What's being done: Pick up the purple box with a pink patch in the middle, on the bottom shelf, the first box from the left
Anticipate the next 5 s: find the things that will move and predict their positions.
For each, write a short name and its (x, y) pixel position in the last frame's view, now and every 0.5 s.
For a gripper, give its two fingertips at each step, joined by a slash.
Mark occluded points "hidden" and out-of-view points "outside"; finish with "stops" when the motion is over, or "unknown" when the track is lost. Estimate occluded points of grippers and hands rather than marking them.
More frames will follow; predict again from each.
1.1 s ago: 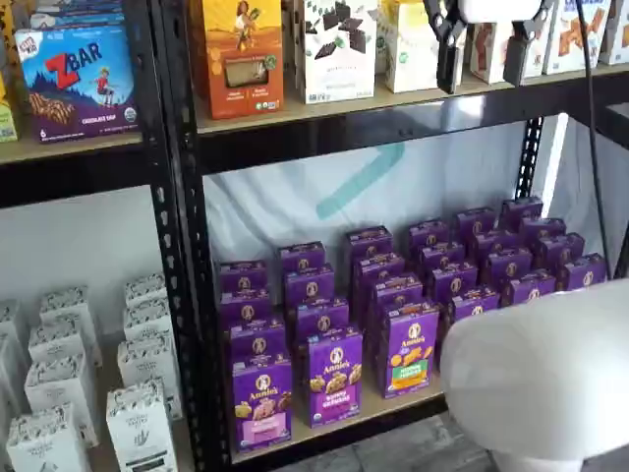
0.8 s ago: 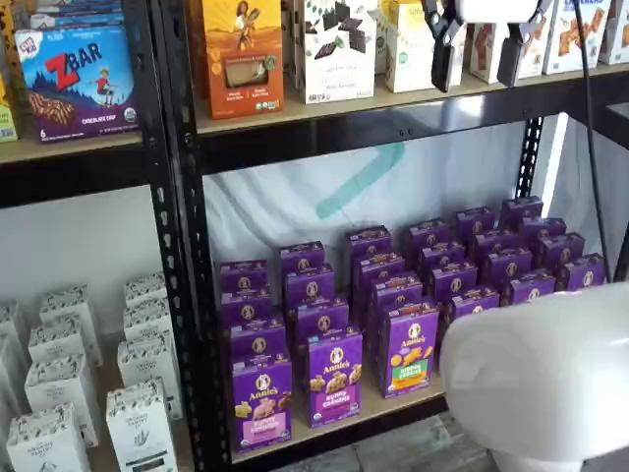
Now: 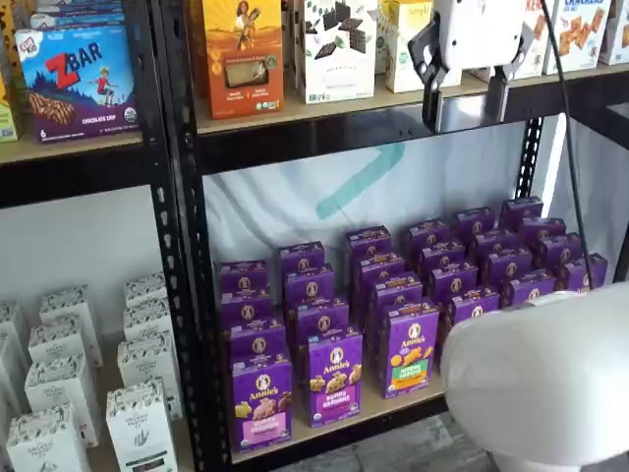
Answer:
robot gripper: (432, 132)/(496, 122) (415, 163)/(476, 155) (394, 201)/(451, 195) (381, 246)/(436, 238) (374, 293)/(426, 283) (365, 334)/(415, 323) (356, 364)/(407, 354) (352, 390)/(401, 380) (349, 399)/(396, 388) (338, 394)/(386, 384) (324, 392)/(372, 381)

